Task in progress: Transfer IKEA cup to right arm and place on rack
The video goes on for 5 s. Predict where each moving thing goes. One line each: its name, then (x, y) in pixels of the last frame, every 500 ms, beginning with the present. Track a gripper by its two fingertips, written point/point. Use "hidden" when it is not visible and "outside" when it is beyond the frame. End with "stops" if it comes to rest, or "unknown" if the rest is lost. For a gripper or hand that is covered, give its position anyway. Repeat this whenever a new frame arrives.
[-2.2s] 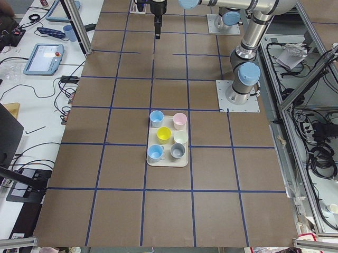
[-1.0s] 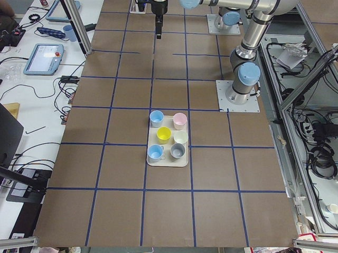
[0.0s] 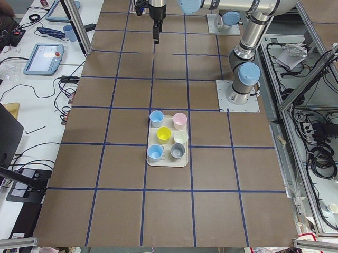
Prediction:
yellow cup: (164, 135) (164, 135) (164, 135) (164, 135) (164, 135) (164, 135) (163, 135) (163, 134) (161, 131) (158, 109) (153, 64)
robot's left gripper: (155, 59)/(158, 47) (150, 94)/(156, 80) (146, 127)/(155, 113) (147, 138)/(157, 126) (151, 143)/(161, 130) (153, 144)/(163, 132) (154, 143)/(162, 135) (158, 140)/(158, 139) (156, 134)/(156, 134) (150, 111)/(151, 111) (150, 71)/(150, 70)

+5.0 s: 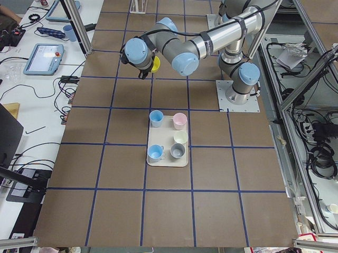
robot's left gripper: (150, 71)/(150, 71) (156, 35)/(157, 35) (160, 2)/(160, 2) outside outside outside outside outside stops

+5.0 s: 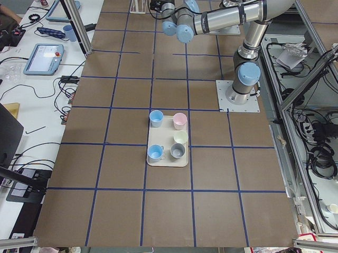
robot's left gripper: outside outside outside outside outside outside outside outside (160, 8)/outside (158, 31)/(161, 15) (155, 50)/(159, 37)

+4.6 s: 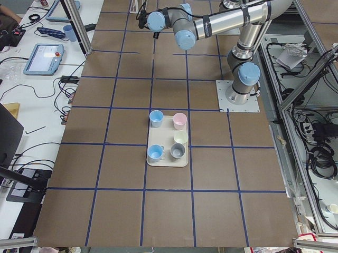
robot's left gripper: (157, 35)/(160, 19) (154, 50)/(159, 38) (153, 43)/(157, 33) (155, 41)/(157, 31) (157, 42)/(158, 31) (157, 42)/(158, 31) (158, 41)/(158, 30) (157, 41)/(157, 29) (154, 39)/(154, 28) stops

